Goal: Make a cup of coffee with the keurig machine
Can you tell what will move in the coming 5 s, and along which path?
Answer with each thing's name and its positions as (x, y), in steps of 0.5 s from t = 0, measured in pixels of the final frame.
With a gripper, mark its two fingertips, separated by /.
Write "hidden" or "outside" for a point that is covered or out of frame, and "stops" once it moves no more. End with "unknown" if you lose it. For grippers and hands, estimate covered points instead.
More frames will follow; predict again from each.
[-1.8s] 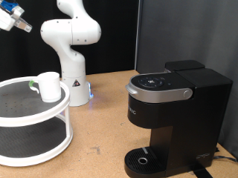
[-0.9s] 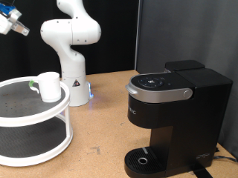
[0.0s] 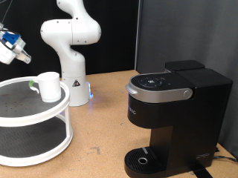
white mug with green-taped handle: (48, 87) (48, 87) (48, 87) (48, 87) (48, 87) (48, 86) (49, 79) (52, 69) (58, 69) (70, 85) (82, 88)
white two-finger robot gripper: (29, 61)/(30, 58) (29, 72)/(31, 66) (30, 83)/(33, 73) (32, 87)/(35, 77) (33, 85)/(35, 78) (33, 84)/(35, 80) (35, 78)/(36, 75) (37, 69)/(39, 66) (43, 67)/(45, 64) (54, 80)/(56, 78) (66, 83)/(68, 80)

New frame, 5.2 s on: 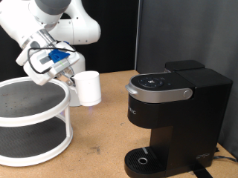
white mug with green-taped handle: (87, 89) (94, 103) (100, 122) (110, 130) (119, 137) (130, 142) (137, 145) (139, 146) (141, 150) stops
white two-finger robot gripper: (71, 84)/(73, 81) (80, 97)/(82, 94) (86, 117)/(89, 113) (96, 125)/(98, 121) (105, 132)/(108, 128) (116, 138)/(119, 134) (123, 141)/(126, 137) (125, 142)/(128, 138) (123, 145)/(129, 135) (114, 142)/(120, 128) (104, 138)/(112, 122)

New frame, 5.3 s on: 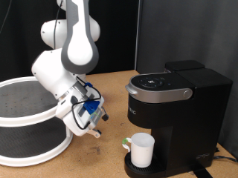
white two-finger robot gripper: (99, 136)/(106, 119) (96, 116)/(104, 100) (102, 104)/(109, 89) (112, 76)/(116, 67) (123, 65)/(124, 58) (133, 54)/(132, 50) (142, 45)/(139, 43) (150, 44)/(141, 40) (163, 39)/(147, 34) (167, 47)/(150, 41) (167, 60)/(150, 54)

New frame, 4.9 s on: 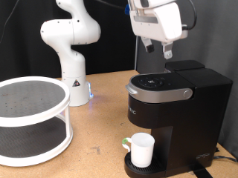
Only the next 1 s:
white two-finger robot gripper: (169, 57)/(151, 51) (158, 70)/(148, 66) (154, 79)/(150, 79)

